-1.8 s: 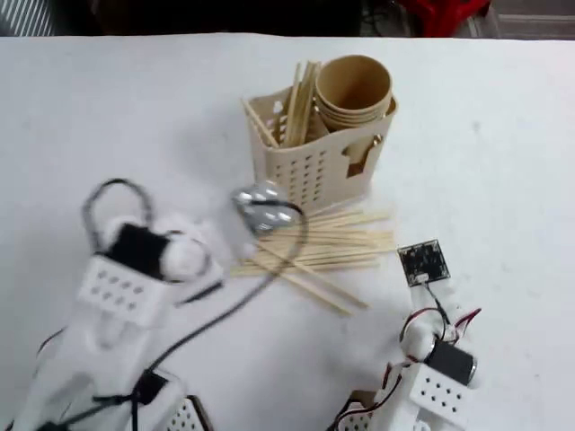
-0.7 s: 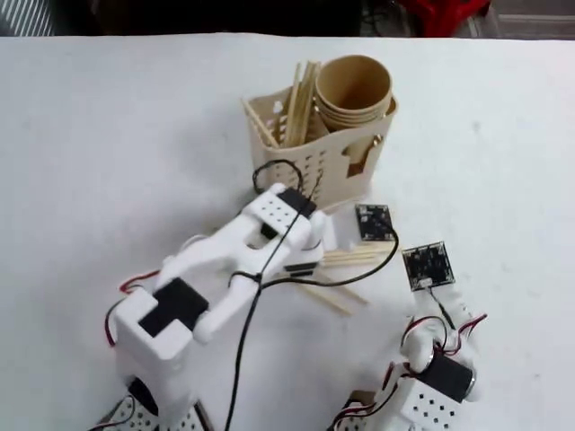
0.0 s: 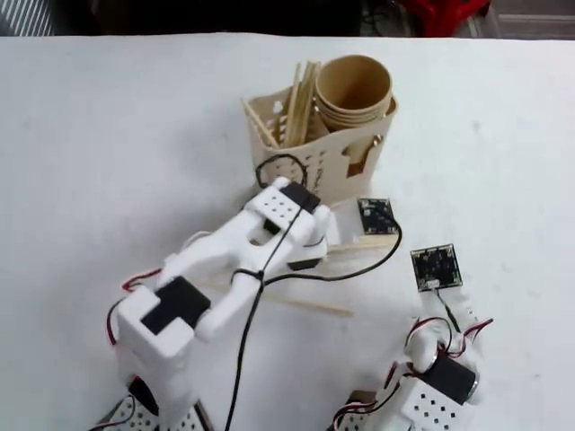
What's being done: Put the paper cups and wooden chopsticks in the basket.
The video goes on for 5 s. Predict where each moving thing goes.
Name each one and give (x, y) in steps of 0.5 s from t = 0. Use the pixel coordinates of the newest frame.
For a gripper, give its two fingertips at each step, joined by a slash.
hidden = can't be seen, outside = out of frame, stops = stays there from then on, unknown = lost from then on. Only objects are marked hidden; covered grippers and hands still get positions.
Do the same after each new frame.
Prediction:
wooden chopstick: (272, 299) (272, 299) (272, 299) (271, 302) (269, 306) (269, 307) (269, 305) (261, 295) (268, 204) (298, 72) (295, 52)
wooden chopstick: (307, 251) (308, 268) stops
left gripper: (292, 256)/(290, 243) (287, 268)/(284, 242) (277, 289)/(274, 262) (274, 302)/(272, 277) (275, 299)/(273, 280) (268, 291)/(265, 273) (253, 314)/(253, 293) (257, 299)/(256, 291) (270, 209)/(263, 200) (303, 70)/(293, 67) (296, 65)/(287, 63)
right gripper: (429, 312)/(448, 308) (429, 312)/(448, 308) (437, 313)/(456, 311) (441, 314)/(460, 312) stops

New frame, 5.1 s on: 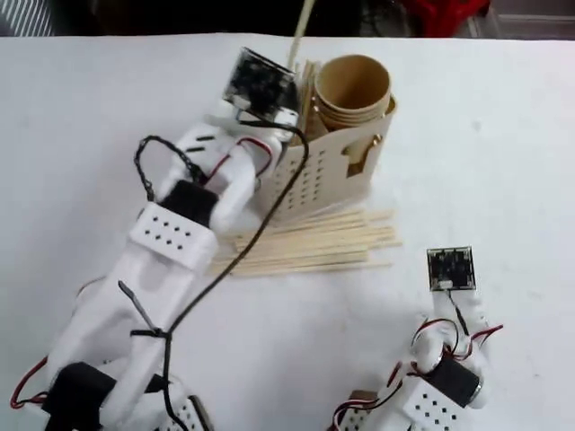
wooden chopstick: (293, 54) (303, 90) (313, 126) stops
wooden chopstick: (308, 268) (308, 268) (308, 268) (308, 268) (306, 261) (305, 259) (304, 245) (314, 157) (303, 96) (291, 34) (289, 48)
wooden chopstick: (289, 260) (289, 260) (289, 260) (289, 260) (291, 254) (291, 251) stops
wooden chopstick: (291, 265) (291, 265) (291, 265) (291, 265) (292, 259) (292, 256) stops
left gripper: (293, 72)/(284, 69) (293, 152)/(282, 141) (293, 232)/(280, 212) (280, 282)/(274, 257) (289, 271)/(286, 255) (287, 267)/(285, 258) (284, 253)/(281, 245) (295, 178)/(287, 171) (295, 106)/(287, 101) (296, 33)/(287, 31) (292, 63)/(282, 61)

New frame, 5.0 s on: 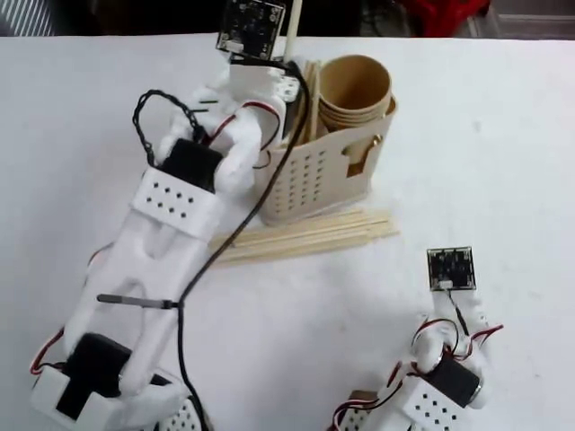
pile of wooden chopsticks: (302, 238) (302, 238) (302, 238) (302, 238) (302, 238) (302, 238) (302, 238) (302, 238) (306, 248) (308, 252) (308, 252)
wooden chopstick: (289, 48) (296, 121) (300, 127) stops
wooden chopstick: (291, 249) (291, 249) (291, 249) (291, 249) (291, 249) (291, 249) (291, 249) (291, 249) (294, 263) (296, 274) (296, 274)
wooden chopstick: (292, 253) (292, 253) (292, 253) (292, 253) (292, 253) (292, 253) (292, 253) (292, 253) (299, 269) (305, 292) (305, 293)
pair of wooden chopsticks: (314, 234) (314, 234) (314, 234) (314, 234) (314, 234) (314, 234) (314, 234) (314, 234) (315, 243) (315, 248) (315, 248)
left gripper: (292, 63)/(282, 61) (305, 93)/(280, 88) (250, 93)/(225, 88) (187, 165)/(160, 163) (179, 164)/(156, 164) (169, 164)/(146, 165) (146, 161)/(124, 164) (141, 160)/(119, 163) stops
right gripper: (441, 314)/(460, 312) (441, 314)/(460, 312) (441, 314)/(460, 312) (441, 307)/(464, 305) (420, 260)/(456, 250) (356, 251)/(385, 233) (272, 238)/(296, 217) (253, 241)/(275, 218) (270, 251)/(285, 231) (289, 242)/(301, 224) (320, 280)/(322, 258)

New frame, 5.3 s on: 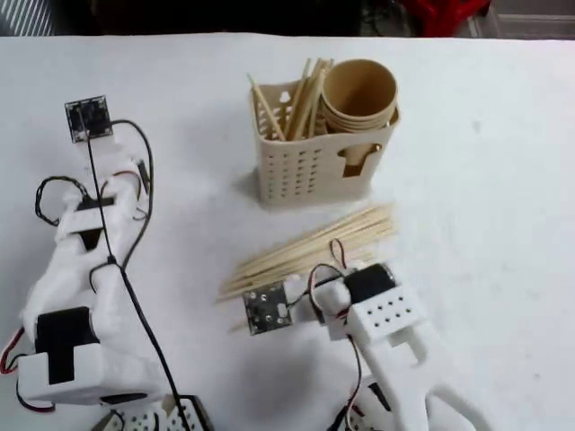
wooden chopstick: (296, 274) (296, 274) (299, 273) (302, 272) (286, 200) (264, 92) (272, 48) (276, 101) (286, 152) stops
wooden chopstick: (305, 293) (305, 293) (303, 288) (301, 283) stops
right gripper: (318, 307)/(314, 284) (311, 300)/(305, 277) (310, 291)/(308, 274) (310, 281)/(311, 270) (296, 220)/(302, 212) (275, 123)/(286, 117) (267, 49)/(277, 45) (273, 87)/(290, 81) (293, 171)/(312, 156) (312, 276)/(320, 254) (316, 282)/(320, 262)

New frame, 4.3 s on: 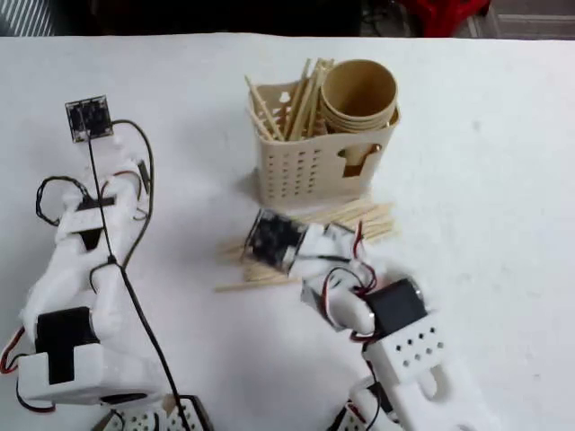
wooden chopstick: (299, 281) (301, 281) (303, 280) (307, 277) (319, 257) (317, 139) (299, 56) (285, 77) (282, 132) (284, 147) (284, 148)
right gripper: (311, 273)/(320, 251) (314, 280)/(320, 259) (318, 286)/(321, 267) (319, 283)/(321, 275) (326, 263)/(329, 254) (328, 173)/(338, 167) (302, 87)/(314, 83) (286, 70)/(303, 63) (287, 84)/(315, 71) (305, 122)/(335, 111) (330, 205)/(352, 189)

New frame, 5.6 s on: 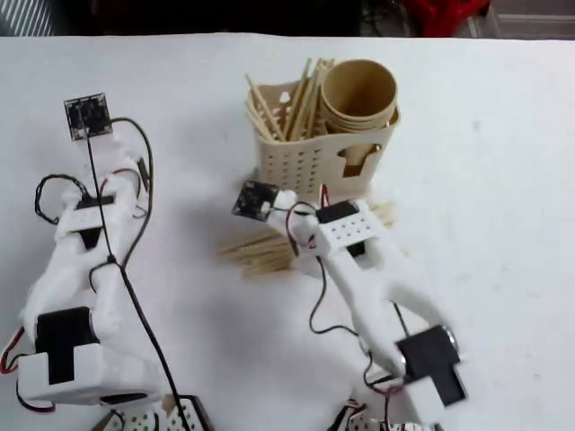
pair of wooden chopsticks: (319, 244) (318, 241) (319, 242) (319, 242) (317, 239) (314, 233) (305, 206) (263, 110) (240, 39) (265, 48) (285, 56)
right gripper: (305, 251)/(313, 229) (304, 245)/(308, 233) (305, 248)/(313, 229) (297, 248)/(305, 229) (291, 246)/(298, 230) (294, 231)/(298, 222) (292, 207)/(300, 198) (254, 113)/(268, 106) (229, 38)/(248, 32) (256, 50)/(274, 44) (277, 66)/(295, 59)

